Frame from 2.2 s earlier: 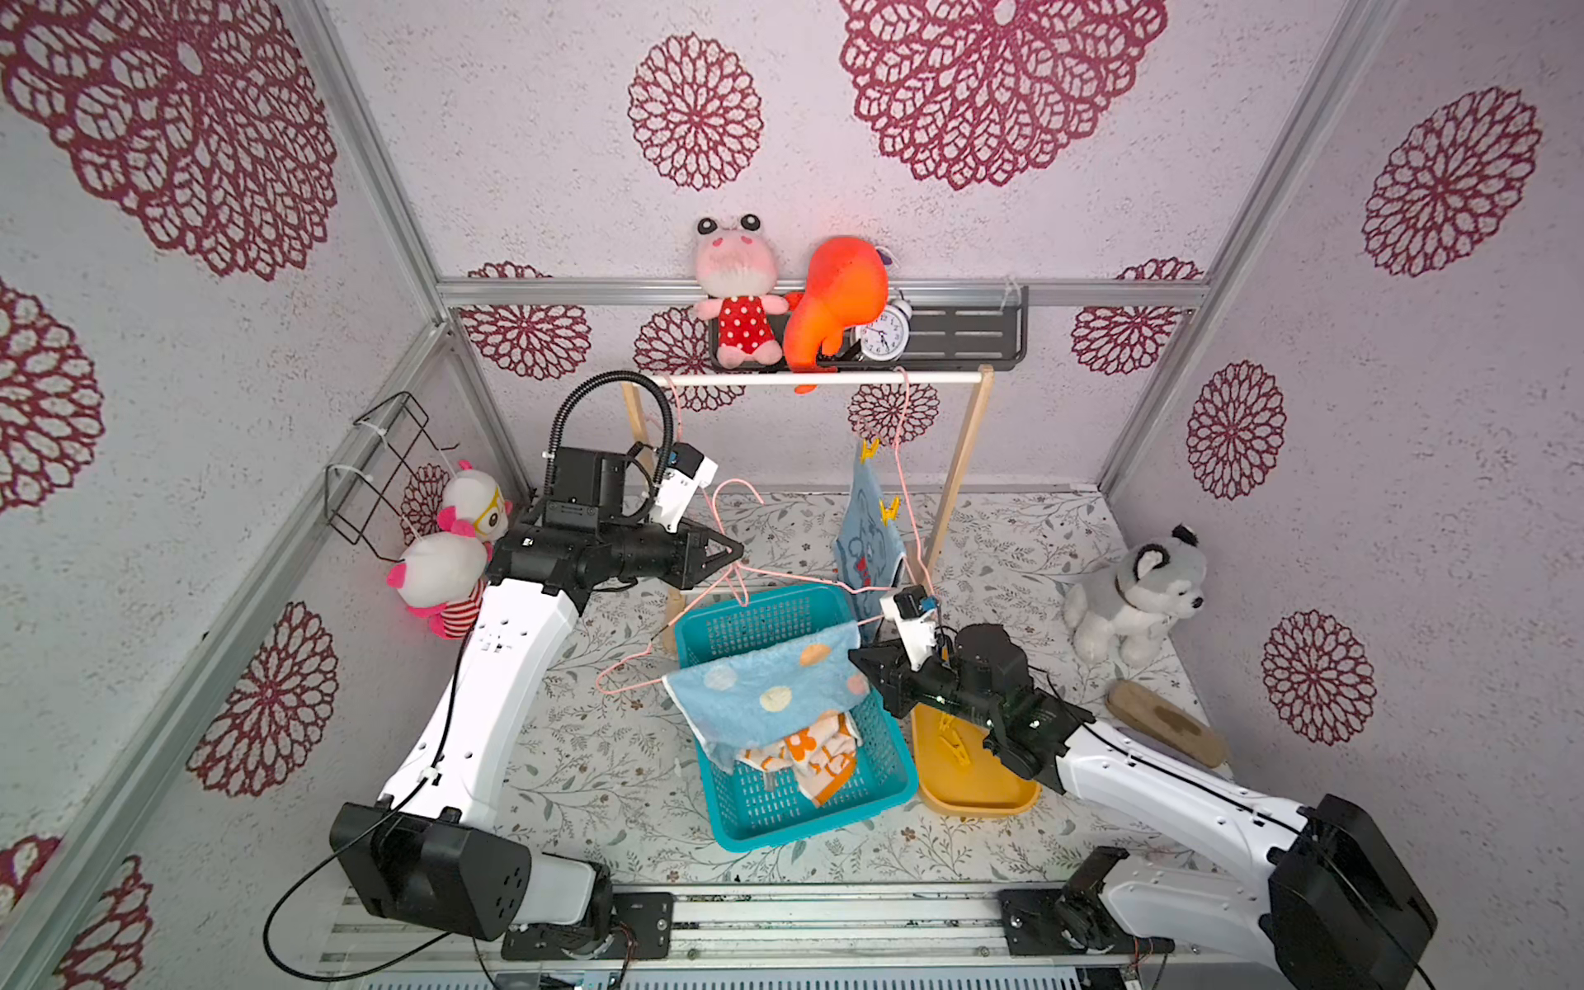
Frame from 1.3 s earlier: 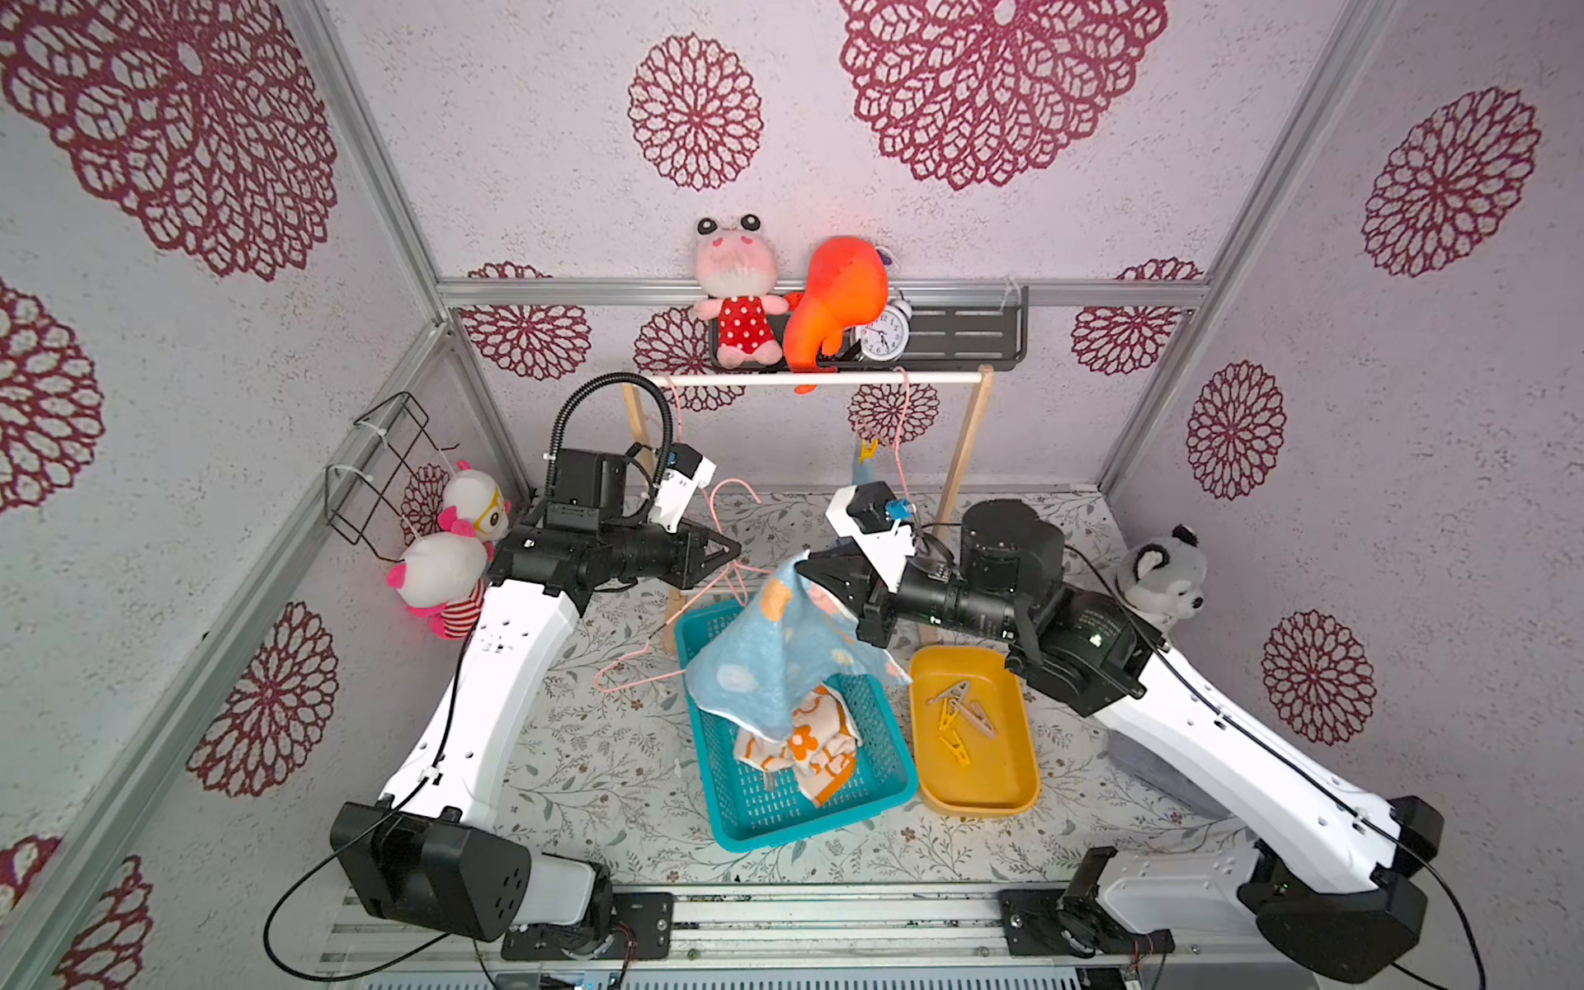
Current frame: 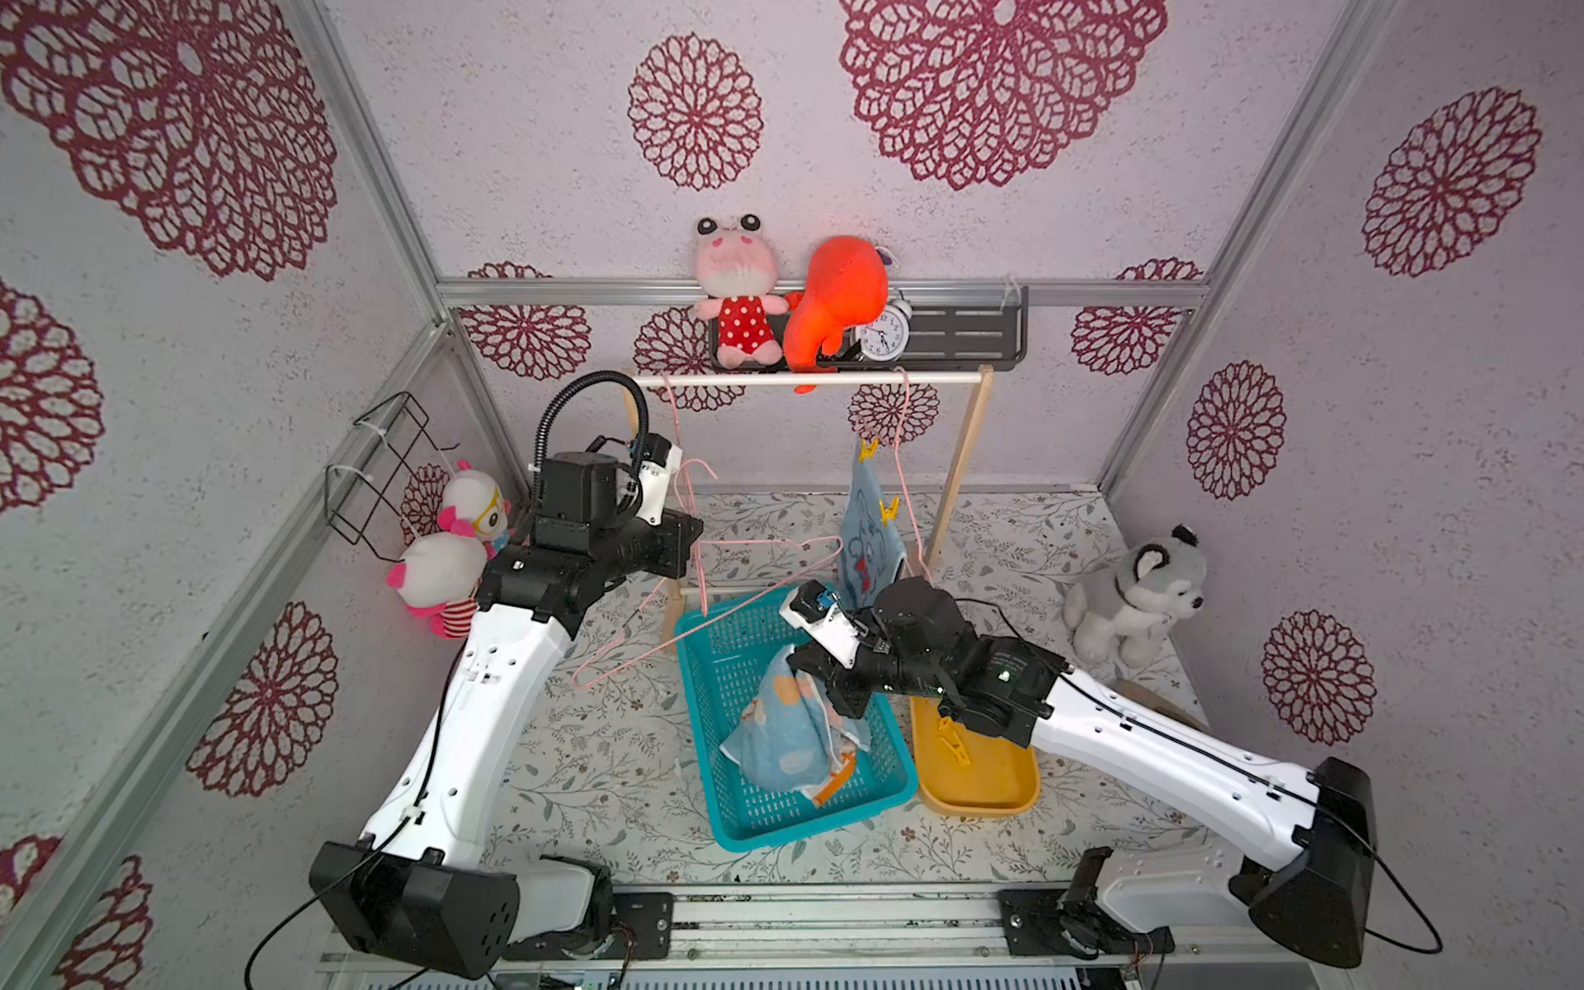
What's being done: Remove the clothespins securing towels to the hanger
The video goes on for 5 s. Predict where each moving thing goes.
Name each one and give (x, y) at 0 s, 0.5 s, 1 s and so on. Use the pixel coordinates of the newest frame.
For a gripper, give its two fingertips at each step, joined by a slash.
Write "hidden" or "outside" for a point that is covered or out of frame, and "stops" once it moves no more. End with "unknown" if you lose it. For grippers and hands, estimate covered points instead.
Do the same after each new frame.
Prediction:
pink wire hanger: (703, 569) (686, 540) (675, 519) (696, 493) (723, 466) (736, 436) (720, 440) (707, 453) (695, 461) (683, 466) (679, 470)
robot's left gripper: (698, 527)/(703, 528) (673, 494)/(679, 495) (656, 469)/(663, 470) (683, 431)/(689, 431) (715, 403)/(721, 403) (725, 418)/(730, 418) (699, 433)/(732, 433) (681, 418)/(720, 418) (777, 444)/(815, 451) (795, 452)/(831, 457) (842, 450)/(876, 455)
robot's right gripper: (790, 658)/(791, 657) (801, 729)/(801, 728) (788, 721)/(795, 713) (799, 687)/(825, 655) (858, 677)/(888, 644) (868, 677)/(899, 646) (871, 676)/(901, 646) (928, 622)/(966, 598) (963, 569)/(1004, 561) (894, 579)/(926, 564) (875, 589)/(904, 575)

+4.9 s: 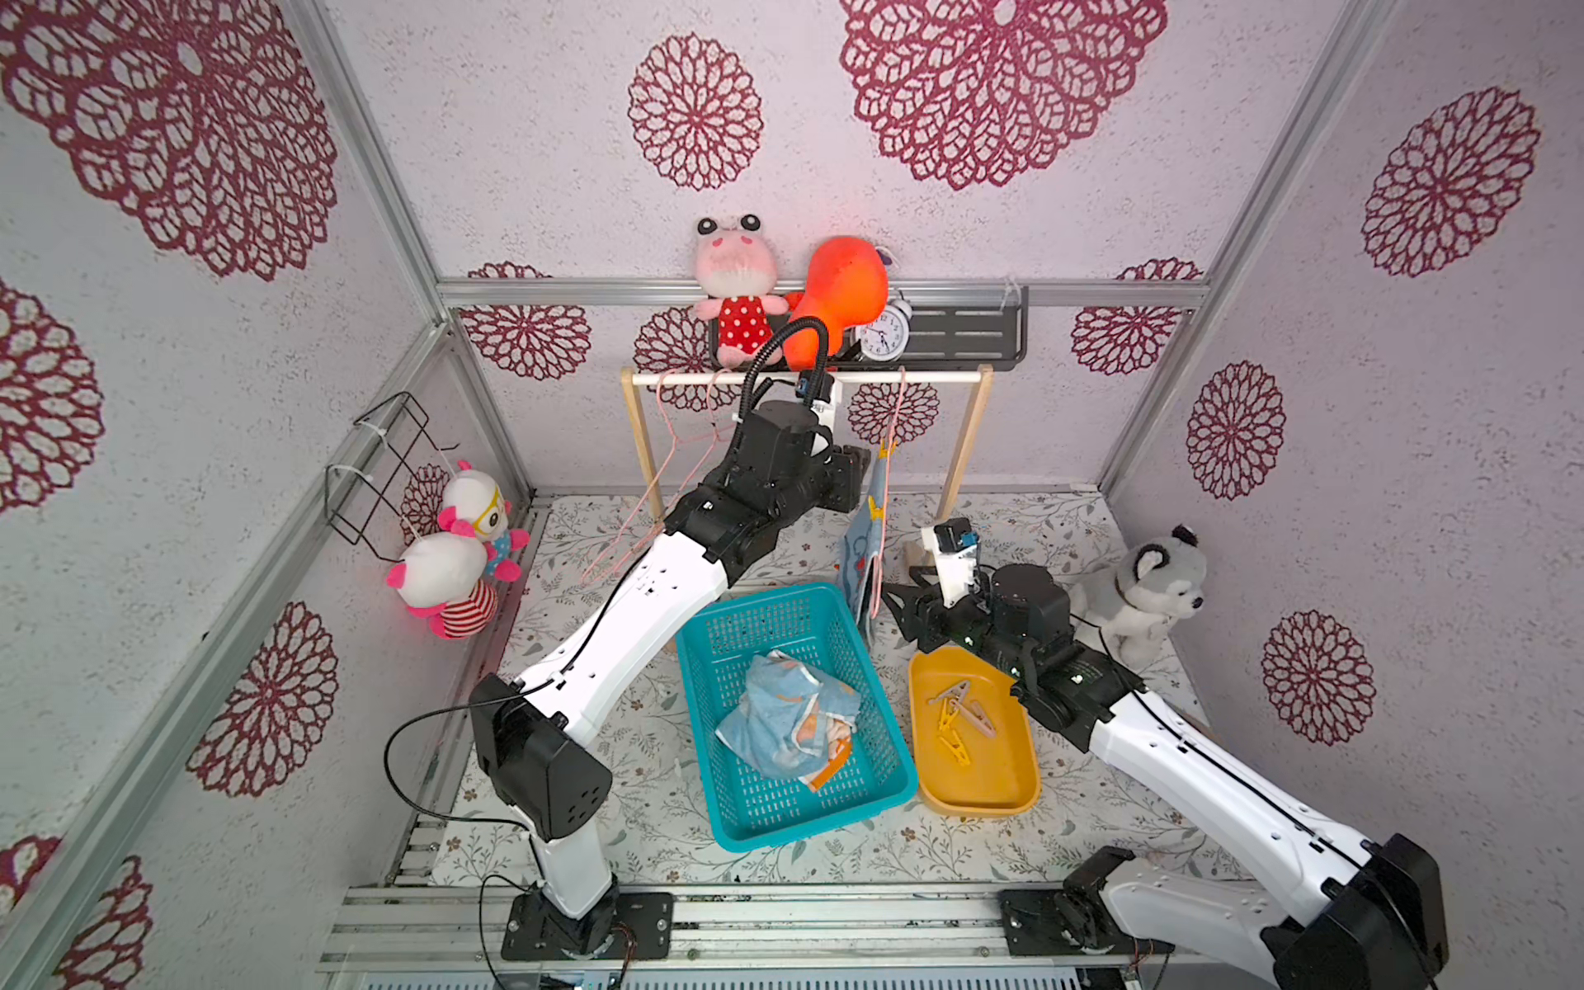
pink wire hanger: (884, 495) (881, 495) (879, 495) (876, 493) (865, 481) (845, 462) (777, 453) (742, 533) (746, 570) (765, 583) (776, 586)
blue HELLO towel: (861, 544) (861, 549) (861, 549) (873, 546) (892, 534) (879, 516) (824, 532) (781, 617) (779, 654) (787, 669) (794, 675)
yellow clothespin: (876, 512) (876, 512) (874, 507) (882, 507) (886, 501) (863, 484) (795, 475) (757, 572) (762, 613) (779, 632) (786, 638)
yellow clothespin: (884, 450) hidden hidden hidden (940, 447) (924, 423) (874, 421) (855, 536) hidden hidden (896, 634)
robot's left gripper: (834, 451)/(868, 456) (864, 441)/(897, 446) (880, 438)/(905, 442) (886, 437)/(895, 439) (886, 437)/(891, 438) (865, 415)/(870, 416) (793, 383)/(799, 384) (753, 483)/(757, 485) (765, 532)/(768, 532) (788, 544)/(791, 545) (799, 549)/(801, 550)
robot's right gripper: (879, 587)/(908, 572) (867, 588)/(894, 574) (865, 586)/(892, 572) (866, 585)/(894, 572) (910, 571)/(946, 558) (924, 579)/(960, 564) (911, 565)/(945, 543) (883, 582)/(908, 552) (827, 625)/(840, 589) (792, 633)/(801, 595) (779, 645)/(783, 609)

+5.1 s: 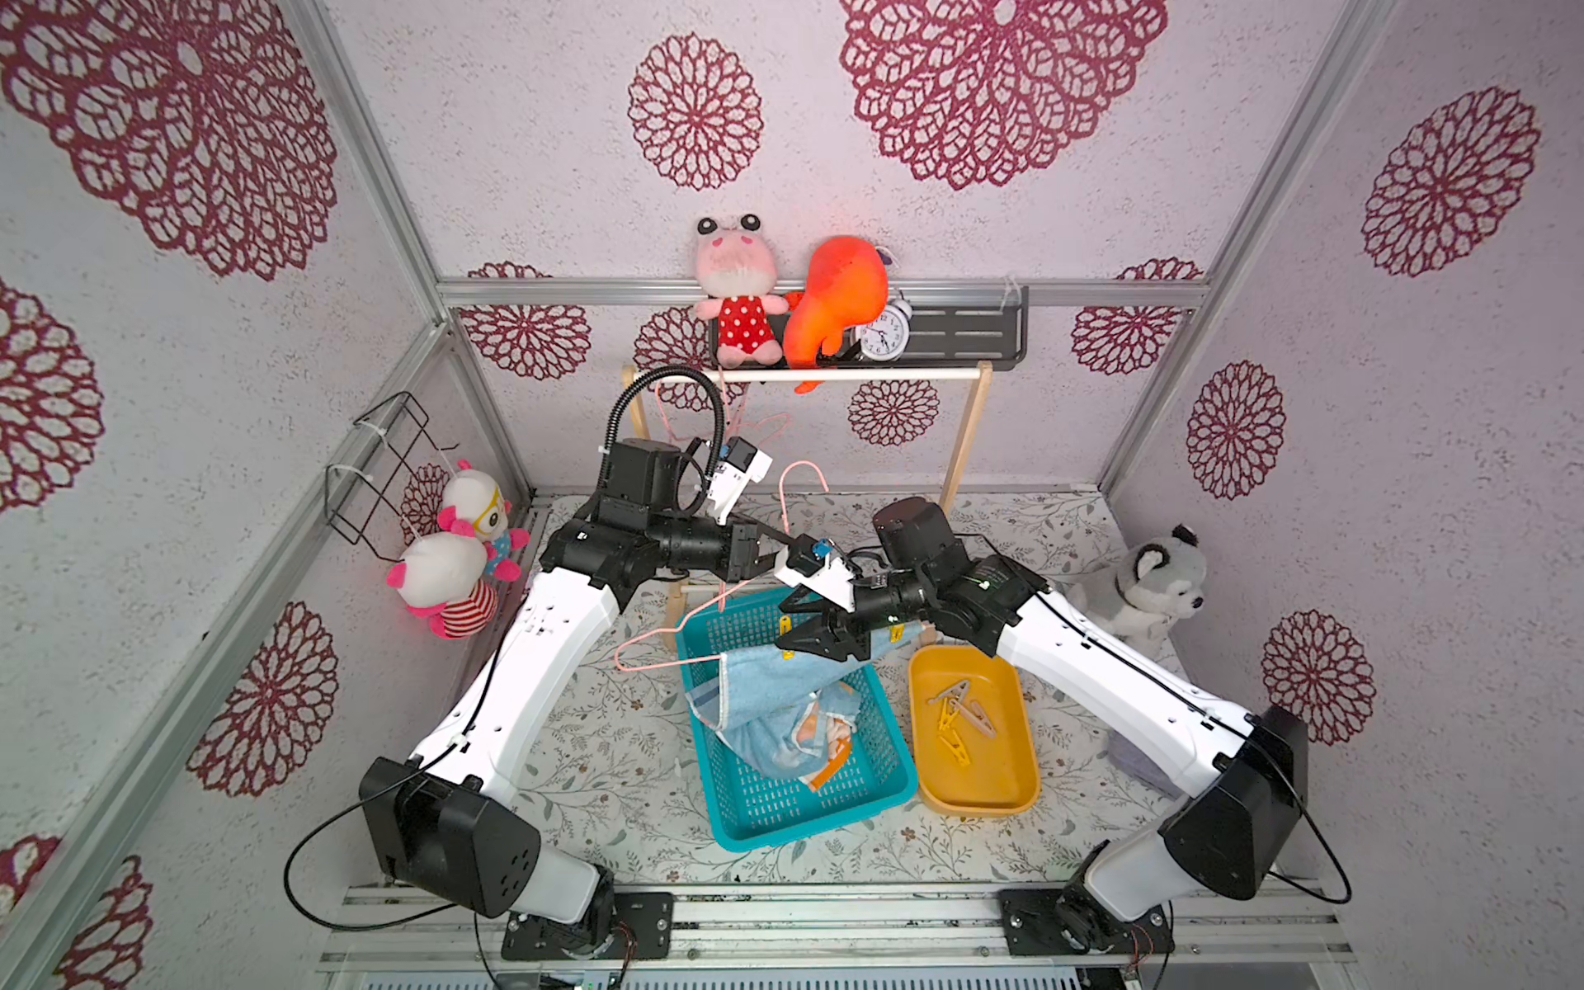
pink wire hanger: (678, 465) (678, 465) (680, 465) (685, 465) (693, 465) (705, 465) (718, 465) stops
pink wire hanger: (777, 587) (777, 587) (777, 587) (777, 587) (771, 584) (756, 577) (741, 570) stops
blue HELLO towel: (795, 676) (795, 676) (795, 675) (793, 673) (788, 669) (785, 660) (781, 650) (782, 645) stops
yellow clothespin: (787, 639) (787, 641) (790, 640) (805, 634) (813, 650) (790, 710) (767, 770) (754, 796) (750, 797) (750, 795) (745, 770)
yellow clothespin: (896, 634) (896, 634) (896, 634) (896, 634) hidden hidden (834, 572) stops
robot's left gripper: (800, 550)/(802, 551) (801, 549)/(803, 550) (801, 549)/(803, 550) (801, 549)/(803, 550) (795, 551)/(798, 552) (769, 536)/(772, 537) (751, 525)/(755, 526) stops
robot's right gripper: (777, 643)/(781, 612) (777, 639)/(779, 626) (778, 637)/(778, 628) (792, 615)/(794, 610) (854, 637)/(855, 635) (894, 700)/(896, 699) (815, 760)/(817, 756) (762, 777)/(763, 771) (756, 807)/(759, 796) (751, 806)/(755, 786) (764, 782)/(771, 755)

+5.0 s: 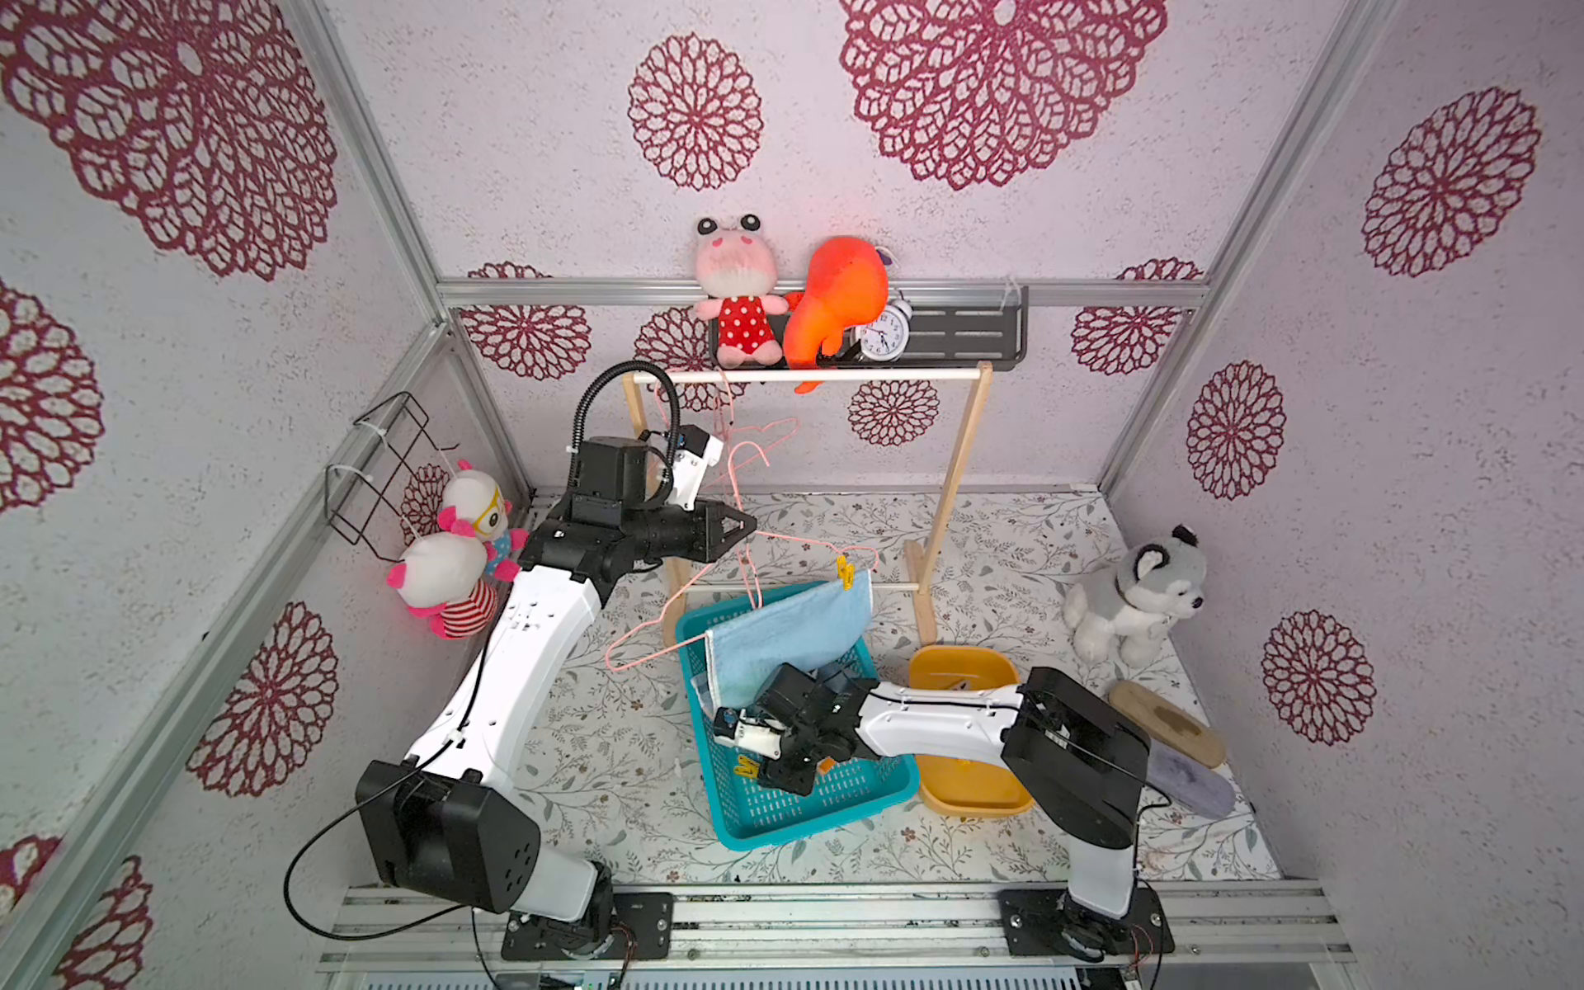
light blue dotted towel: (772, 700) (772, 700) (772, 700) (776, 705) (793, 723) stops
pink wire hanger: (743, 567) (743, 567) (743, 567) (743, 567) (743, 567) (742, 567) (734, 565) (709, 559) stops
yellow clothespin: (745, 770) (747, 765) (753, 744) (783, 725) (834, 742) (864, 771) (865, 777) (869, 785) hidden hidden hidden
yellow clothespin: (844, 569) (846, 569) (846, 569) (846, 569) (846, 569) (845, 569) (833, 566) (797, 554) stops
robot's left gripper: (751, 523)/(754, 524) (751, 523)/(754, 524) (751, 523)/(754, 524) (751, 524)/(754, 524) (751, 524)/(754, 524) (750, 524)/(754, 525) (745, 523)/(749, 523) (717, 519)/(722, 518) stops
robot's right gripper: (764, 782)/(771, 755) (766, 771)/(772, 750) (769, 755)/(771, 747) (803, 739)/(806, 731) (858, 727)/(865, 716) (880, 733)/(892, 718) (849, 748)/(864, 733) (848, 767)/(870, 759) (856, 770)/(881, 765) (858, 770)/(866, 769) (860, 746)/(861, 745)

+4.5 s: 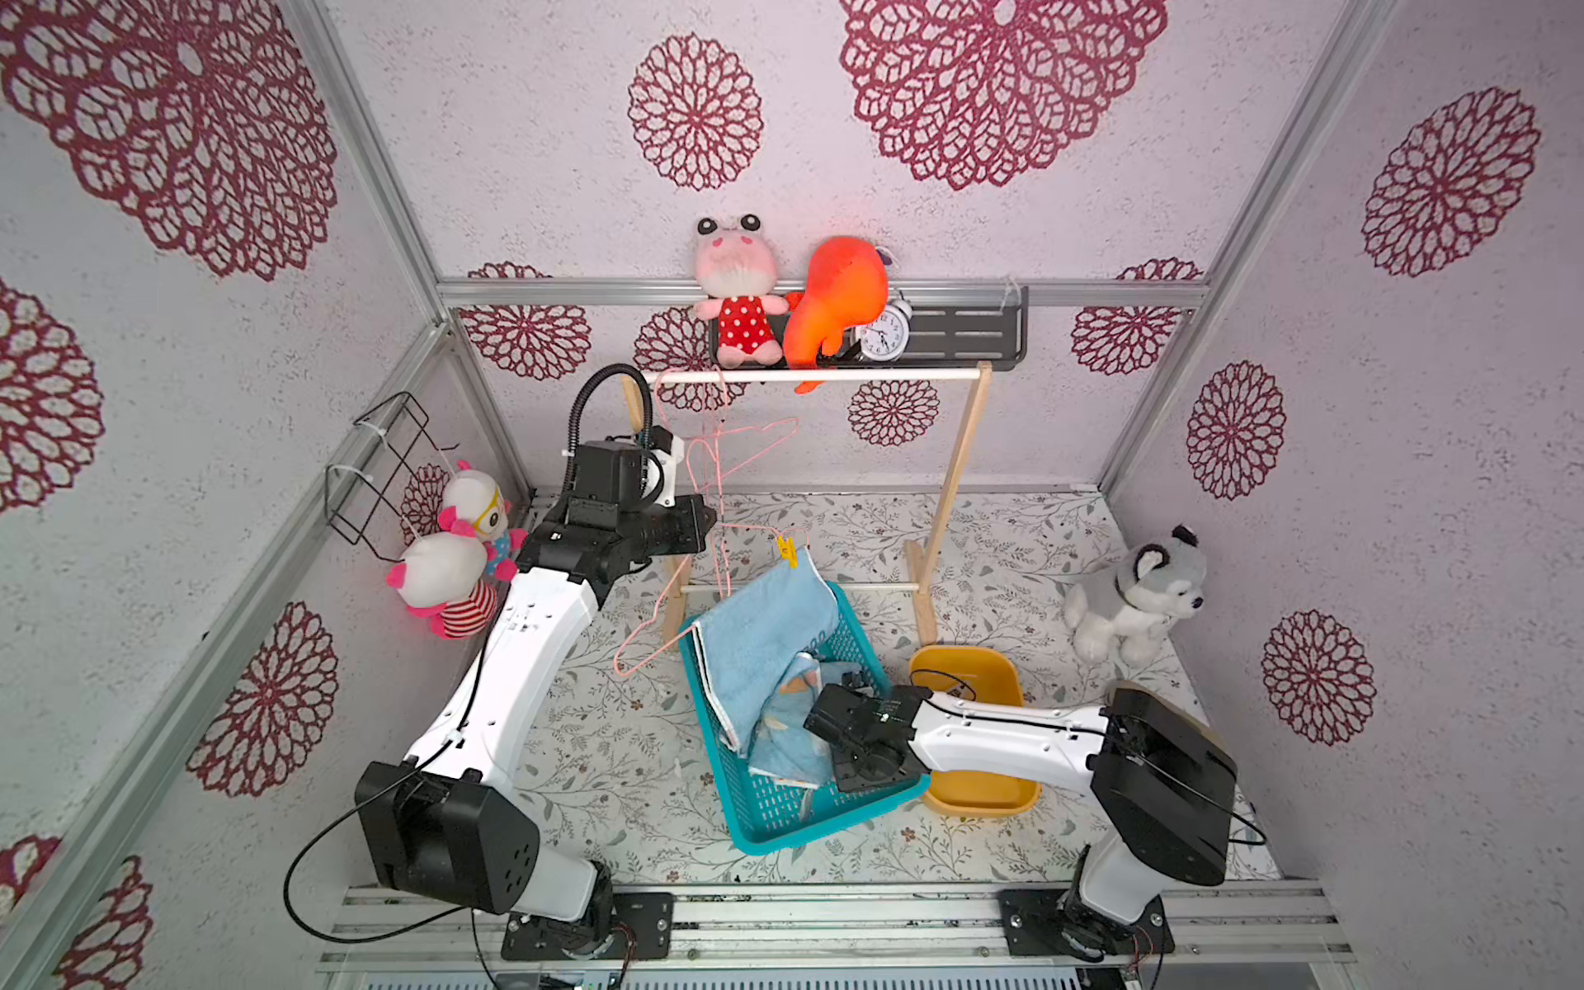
robot's right gripper: (858, 770)/(866, 769) (860, 746)/(861, 745) (868, 775)/(884, 772) (860, 778)/(876, 775) (858, 769)/(860, 769) (867, 753)/(868, 753) (863, 782)/(880, 778) (857, 788)/(872, 784) (869, 774)/(871, 774) (886, 729)/(888, 729) (964, 714)/(967, 714)

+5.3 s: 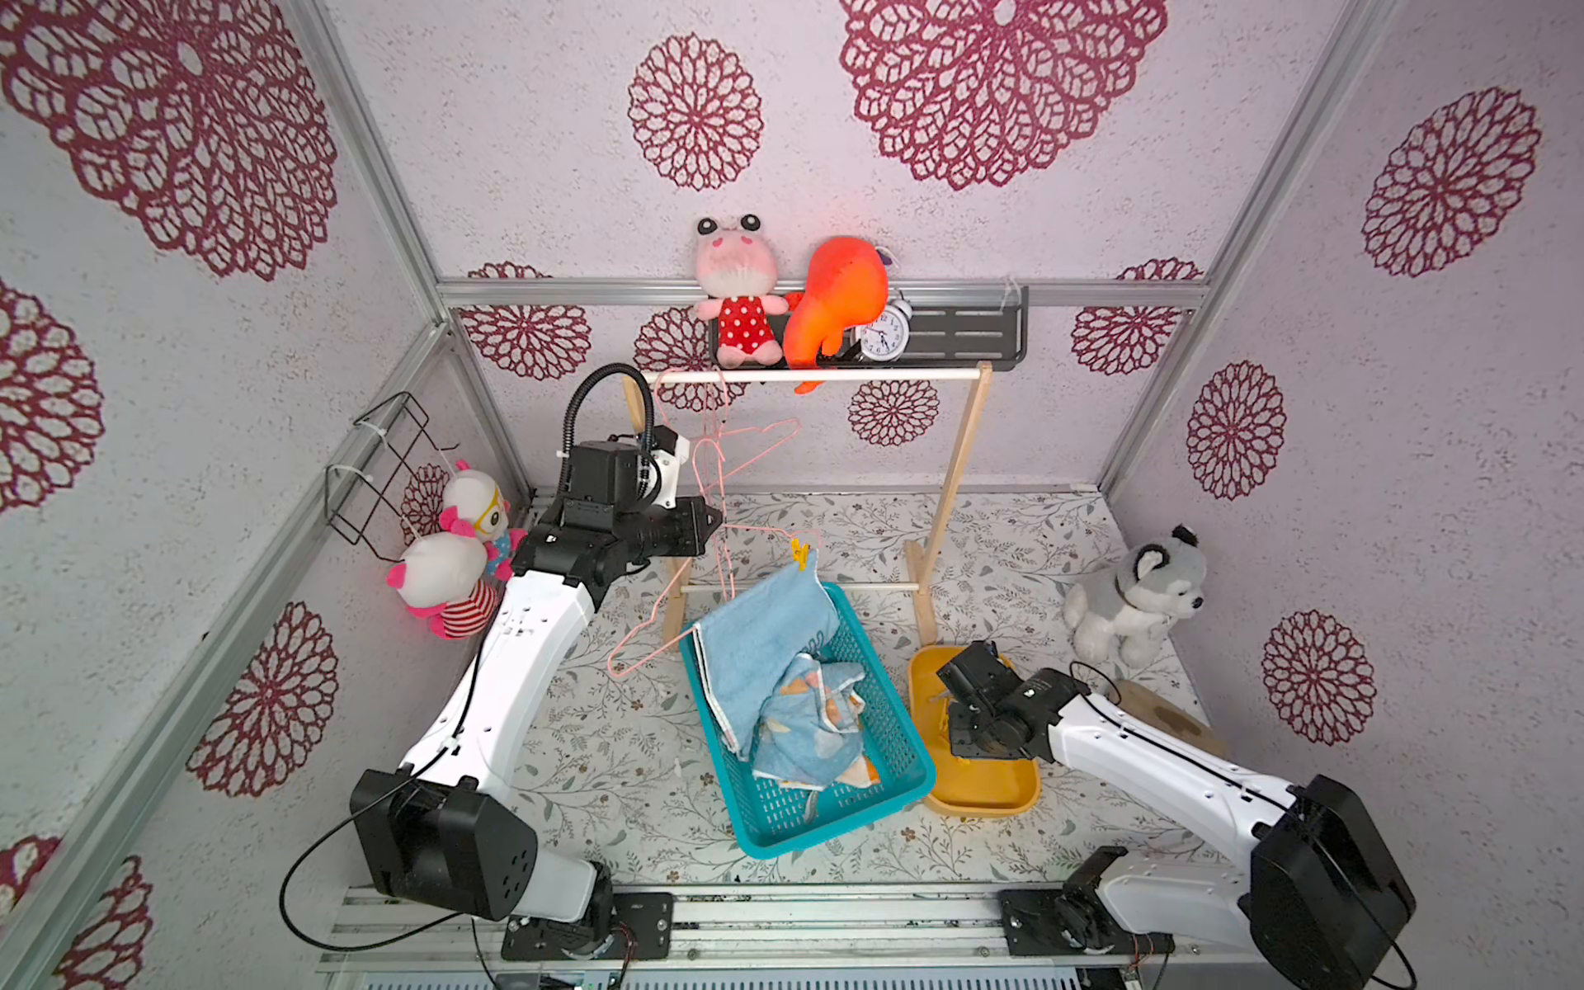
pink wire hanger: (708, 562) (720, 564) (734, 572) (742, 576) (745, 581) stops
blue HELLO towel: (760, 641) (765, 643) (774, 647) (777, 653) (779, 658) (780, 660) (780, 663) stops
yellow clothespin: (799, 549) (824, 552) (847, 561) (858, 568) (867, 593) (871, 603) (871, 601) (874, 596) (876, 605) (874, 606) (878, 624)
robot's left gripper: (718, 518)/(722, 518) (732, 517)/(736, 518) (751, 523)/(754, 525) (762, 530)/(765, 532) (764, 534)/(767, 535) (768, 540)/(771, 542) stops
robot's right gripper: (966, 736)/(986, 736) (937, 628)/(960, 627) (871, 595)/(889, 586) (844, 584)/(855, 574) (854, 580)/(866, 568) (853, 584)/(864, 572) (866, 614)/(877, 602) (874, 614)/(890, 593) (869, 614)/(881, 590) (863, 621)/(872, 598) (860, 615)/(864, 602)

